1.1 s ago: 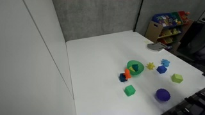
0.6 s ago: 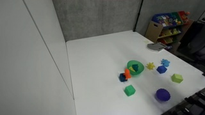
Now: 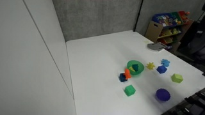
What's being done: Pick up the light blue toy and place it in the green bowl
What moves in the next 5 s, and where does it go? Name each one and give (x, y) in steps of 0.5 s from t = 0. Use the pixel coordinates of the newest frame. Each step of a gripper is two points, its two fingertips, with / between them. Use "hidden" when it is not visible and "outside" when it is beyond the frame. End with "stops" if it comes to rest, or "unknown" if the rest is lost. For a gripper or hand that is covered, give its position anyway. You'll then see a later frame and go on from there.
gripper: (203, 32)/(198, 38) (192, 39)/(185, 44) (187, 45)/(178, 47) (184, 46)/(174, 47) (181, 50)/(170, 51) (180, 51)/(170, 51) (180, 55)/(169, 55) (178, 58)/(168, 57) (175, 61)/(165, 60) (172, 63)/(163, 62) (169, 65)/(162, 65)

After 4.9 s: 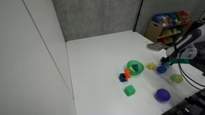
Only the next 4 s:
light blue toy: (166, 63) (163, 59) (155, 54) (147, 56) (140, 60) (132, 68) stops
gripper: (170, 65)/(162, 64) (165, 63)/(161, 63) (157, 57)/(154, 57) (150, 60)/(146, 60) (144, 63)/(140, 63) (146, 63)/(139, 63) (155, 53)/(146, 53) (173, 40)/(164, 41) (197, 31)/(189, 33)

